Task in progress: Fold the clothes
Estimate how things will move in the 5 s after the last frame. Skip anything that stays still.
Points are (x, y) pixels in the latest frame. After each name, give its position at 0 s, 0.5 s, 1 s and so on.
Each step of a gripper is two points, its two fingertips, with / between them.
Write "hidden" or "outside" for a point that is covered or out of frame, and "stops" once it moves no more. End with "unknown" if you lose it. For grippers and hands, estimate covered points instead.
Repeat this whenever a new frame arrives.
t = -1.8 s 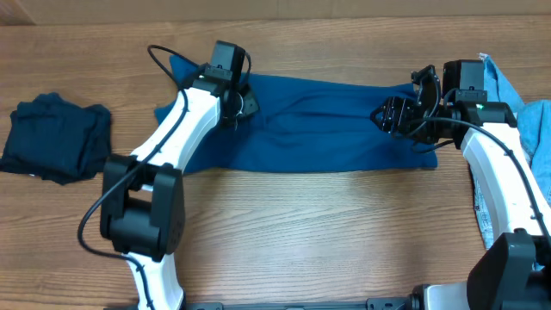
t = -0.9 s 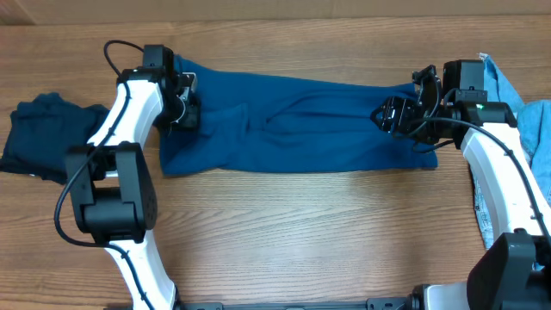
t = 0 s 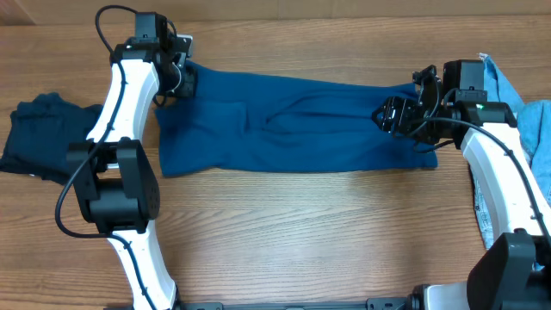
blue shirt: (288, 122) (288, 122) (288, 122) (288, 121) (288, 121) (283, 122) (276, 123) (269, 124) (265, 124) (268, 125) (279, 126)
robot's left gripper: (187, 88)/(191, 89) (175, 120)/(198, 118) (189, 115)/(189, 115) (190, 87)/(193, 87) (178, 83)/(201, 83) (188, 92)/(202, 88) (147, 112)/(159, 104) (187, 89)/(204, 84) (253, 104)/(274, 106) (251, 112)/(270, 114) (208, 90)/(228, 88)
robot's right gripper: (374, 117)/(401, 126) (372, 117)/(403, 128) (372, 120)/(402, 131) (372, 120)/(402, 131) (372, 120)/(402, 131) (372, 123)/(402, 134) (374, 124)/(405, 136) (404, 101)/(432, 118) (376, 99)/(399, 109) (393, 127)/(394, 127) (473, 94)/(473, 94)

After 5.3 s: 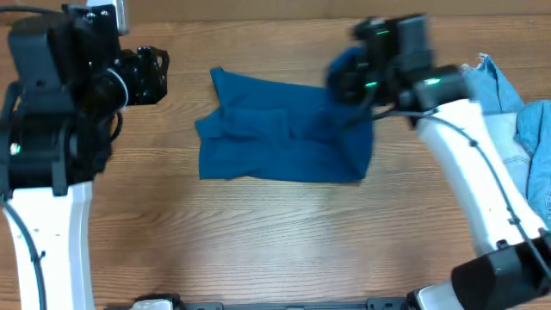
blue shirt: (286, 127) (269, 133) (269, 132) (269, 131) (269, 131) (268, 130) (262, 129) (257, 127) (261, 128) (262, 129) (261, 133)
robot's left gripper: (139, 60)/(165, 56) (129, 76)/(159, 73) (194, 95)/(198, 95) (194, 93)/(198, 93) (246, 116)/(246, 116) (195, 97)/(195, 97) (252, 108)/(252, 108) (210, 83)/(210, 83) (212, 79)/(213, 79) (240, 102)/(241, 102) (199, 69)/(202, 68)
robot's right gripper: (336, 80)/(337, 80) (219, 122)/(247, 114) (286, 139)/(288, 140) (240, 181)/(241, 181) (305, 125)/(306, 125) (305, 147)/(306, 147) (314, 130)/(314, 130) (308, 136)/(310, 136) (339, 146)/(339, 146) (299, 146)/(299, 146) (339, 131)/(340, 131)

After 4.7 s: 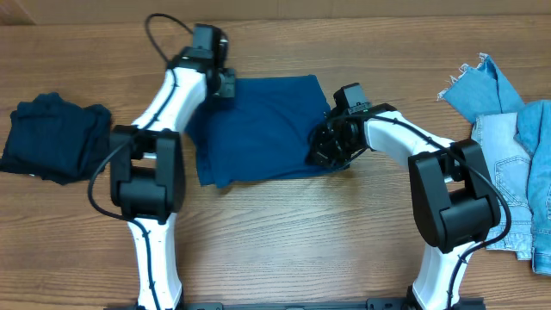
blue shirt: (261, 130) (262, 135) (262, 139) (262, 142) (262, 142) (260, 142) (260, 142) (260, 142) (292, 143) (328, 143) (331, 144)
robot's left gripper: (217, 87)/(220, 87) (234, 100)/(236, 100) (245, 174)/(245, 174) (252, 137)/(254, 137) (235, 114)/(236, 114) (189, 88)/(189, 88) (226, 145)/(227, 145) (227, 147)/(228, 146) (209, 69)/(216, 68) (201, 72)/(208, 72) (196, 72)/(204, 71)
robot's right gripper: (310, 162)/(310, 162) (326, 101)/(330, 102) (309, 104)/(309, 104) (351, 99)/(351, 99) (304, 155)/(304, 155) (329, 153)/(330, 153) (338, 124)/(366, 125) (318, 124)/(340, 128) (333, 141)/(334, 142) (381, 135)/(382, 135) (384, 134)/(417, 148)

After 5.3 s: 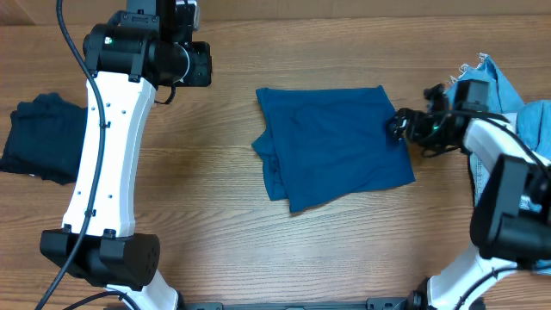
blue shirt: (331, 145) (334, 147) (357, 140) (349, 143) (346, 145) stops
robot's left gripper: (191, 71)/(210, 69) (160, 69)/(209, 67) (160, 70)/(209, 67) (160, 69)/(209, 67) (160, 69)/(209, 67) (159, 69)/(208, 67) (159, 69)/(208, 67) (159, 69)/(208, 67) (159, 70)/(208, 67) (159, 70)/(208, 67) (188, 62)/(233, 58)
robot's right gripper: (386, 125)/(414, 136) (382, 142)/(383, 143) (359, 115)/(361, 115) (311, 143)/(330, 143) (358, 138)/(361, 138) (315, 120)/(319, 120) (304, 109)/(308, 110) (351, 159)/(356, 161) (341, 176)/(344, 176) (333, 199)/(338, 200) (387, 127)/(423, 142)

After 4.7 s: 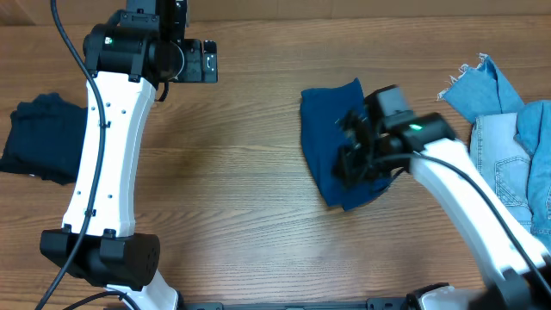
blue shirt: (343, 145) (343, 145) (343, 145) (344, 145) (347, 143) (326, 137) (305, 137) (301, 138) (301, 137) (291, 130) (222, 93)
robot's left gripper: (160, 67)/(209, 65) (218, 87)/(255, 77) (282, 144)/(309, 130) (308, 158)/(335, 144) (326, 149)/(338, 145) (301, 145)/(302, 145) (286, 140)/(288, 139) (280, 149)/(282, 148) (268, 153)/(297, 139) (286, 145)/(288, 144) (236, 102)/(237, 101)
robot's right gripper: (334, 175)/(338, 175) (381, 126)/(418, 140) (377, 125)/(414, 135) stops

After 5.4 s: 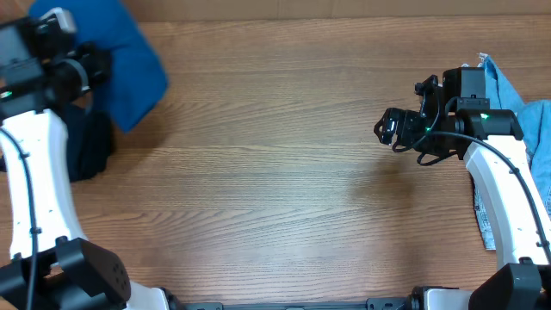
blue shirt: (105, 53) (59, 123) (47, 128) (48, 131) (48, 133) (51, 140) stops
robot's left gripper: (108, 59)/(110, 58) (52, 125)/(53, 124) (32, 139)/(33, 136) (51, 157)/(56, 117) outside (57, 155)/(57, 155) outside/(12, 87) (31, 128)/(40, 121) outside/(20, 84) (117, 135)/(176, 138) (126, 131)/(183, 134)
robot's right gripper: (376, 129)/(414, 140) (377, 137)/(413, 147) (377, 138)/(413, 148) (377, 137)/(413, 147) (377, 135)/(413, 144) (374, 144)/(409, 155) (373, 143)/(409, 154) (373, 154)/(409, 165) (378, 131)/(417, 136) (394, 105)/(439, 103) (374, 129)/(410, 125)

